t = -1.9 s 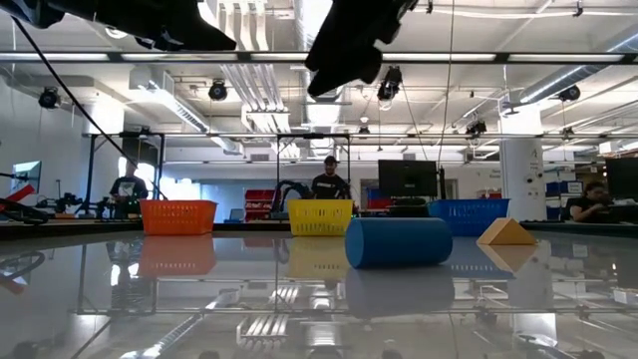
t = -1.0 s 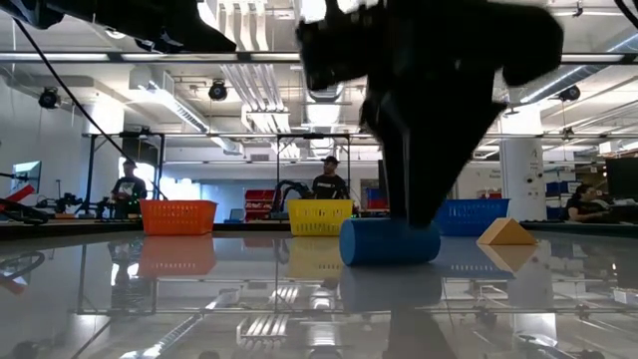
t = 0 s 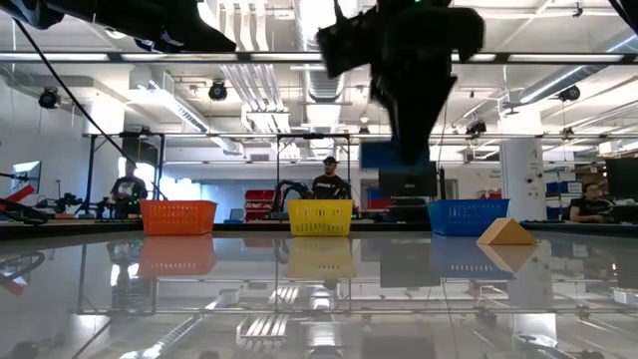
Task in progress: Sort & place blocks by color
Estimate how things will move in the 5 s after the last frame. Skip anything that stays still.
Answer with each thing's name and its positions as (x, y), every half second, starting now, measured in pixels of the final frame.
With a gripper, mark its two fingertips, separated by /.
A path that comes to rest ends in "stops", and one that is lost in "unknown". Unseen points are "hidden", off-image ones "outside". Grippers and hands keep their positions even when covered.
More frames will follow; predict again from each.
blue cylinder block: (395, 155) (441, 128) hidden hidden hidden hidden hidden hidden hidden hidden hidden
robot's right gripper: (413, 165)/(409, 165) (443, 124)/(452, 122) (449, 177)/(461, 177) (448, 181)/(464, 179) (442, 171)/(458, 171) (435, 156)/(450, 158) (521, 176)/(515, 180) (521, 219)/(510, 218) (496, 227)/(489, 226) (498, 227)/(493, 226) (526, 215)/(495, 215)

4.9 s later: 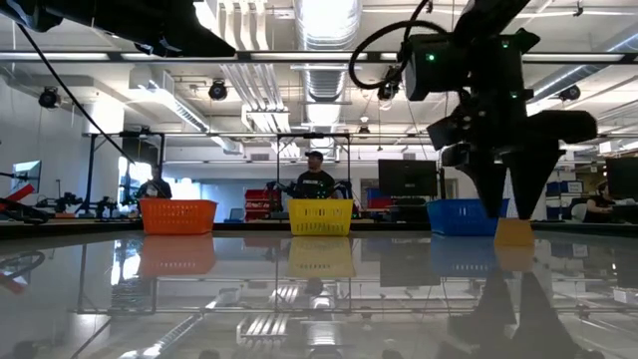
orange triangular block: (513, 232) (508, 233) (452, 214) (343, 129) (293, 39) (286, 32) (287, 34) (287, 35) (250, 130) (183, 183) hidden
robot's left gripper: (221, 52)/(230, 51) (221, 52)/(230, 52) (221, 52)/(230, 51) (230, 43)/(236, 40) outside (288, 17)/outside (290, 22)/outside (291, 19)/(290, 4) (256, 115)/(264, 112) (188, 174)/(197, 177) (180, 181)/(196, 187)
robot's right gripper: (523, 214)/(497, 214) (539, 239)/(506, 237) (505, 236)/(493, 234) (299, 102)/(302, 108) (283, 40)/(286, 52) (279, 36)/(281, 48) (279, 31)/(281, 44) (279, 31)/(281, 47) (333, 79)/(345, 93) (379, 79)/(392, 85) (378, 98)/(390, 104)

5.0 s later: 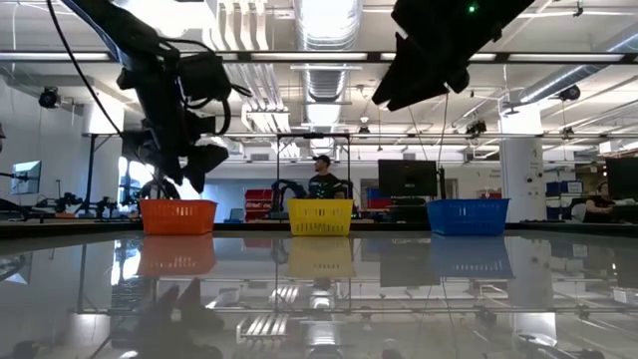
robot's left gripper: (180, 181)/(196, 187) (214, 137)/(229, 138) (232, 110)/(245, 108) (233, 109)/(245, 107) (234, 108)/(246, 106) (235, 108)/(247, 106) (234, 109)/(246, 107) (237, 104)/(249, 103) (238, 104)/(249, 102) (238, 106)/(251, 103) (241, 102)/(252, 98)
robot's right gripper: (378, 98)/(390, 104) (531, 101)/(542, 138) outside outside outside (546, 180)/(536, 177) (475, 167)/(482, 166) (468, 176)/(476, 176) (459, 180)/(474, 179) (459, 139)/(472, 145) (544, 88)/(561, 104)

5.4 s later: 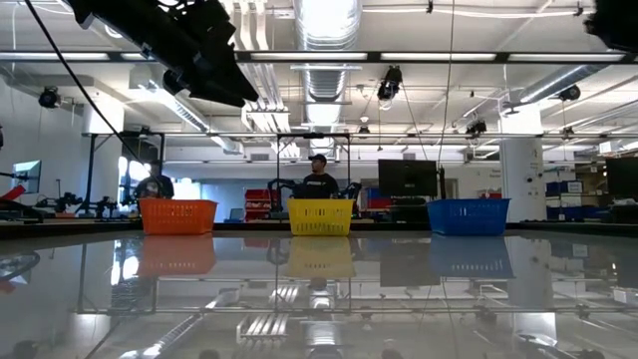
green block: hidden hidden hidden hidden hidden hidden (406, 148) (355, 182) hidden hidden hidden
robot's left gripper: (241, 102)/(252, 97) (241, 102)/(252, 97) (241, 100)/(252, 96) (241, 100)/(252, 96) (241, 100)/(252, 96) (244, 91)/(255, 84) (248, 85)/(258, 77) stops
robot's right gripper: outside outside outside outside outside (605, 155)/(612, 157) (374, 140)/(378, 142) (333, 187)/(337, 188) (327, 179)/(336, 180) (329, 93)/(335, 98) (388, 57)/(389, 61)

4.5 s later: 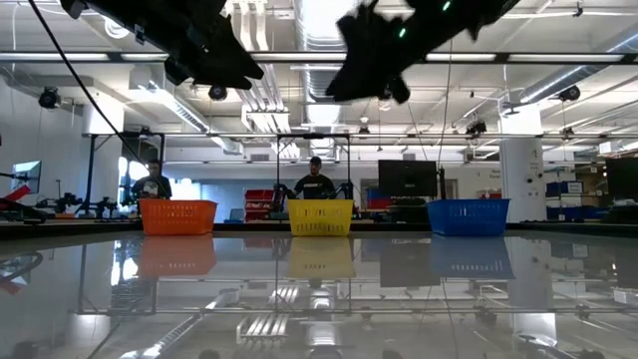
small dark block: hidden hidden hidden hidden hidden hidden hidden hidden (444, 175) (461, 185) hidden
robot's right gripper: (329, 93)/(335, 98) (388, 57)/(389, 61) outside outside outside outside outside (624, 180)/(595, 181) (446, 174)/(446, 173) (462, 183)/(468, 182) (458, 189)/(472, 184)

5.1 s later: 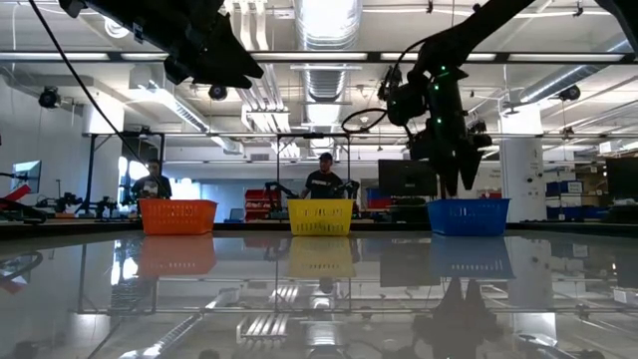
robot's left gripper: (247, 83)/(257, 74) (237, 93)/(241, 85) (176, 60)/(165, 47) (160, 75)/(147, 64) (148, 85)/(147, 84) (149, 89)/(149, 89) stops
robot's right gripper: (457, 188)/(471, 183) (361, 136)/(370, 140) (396, 17)/(389, 25) (457, 44)/(455, 46) (471, 62)/(471, 62) (496, 56)/(496, 56) (510, 84)/(510, 84) stops

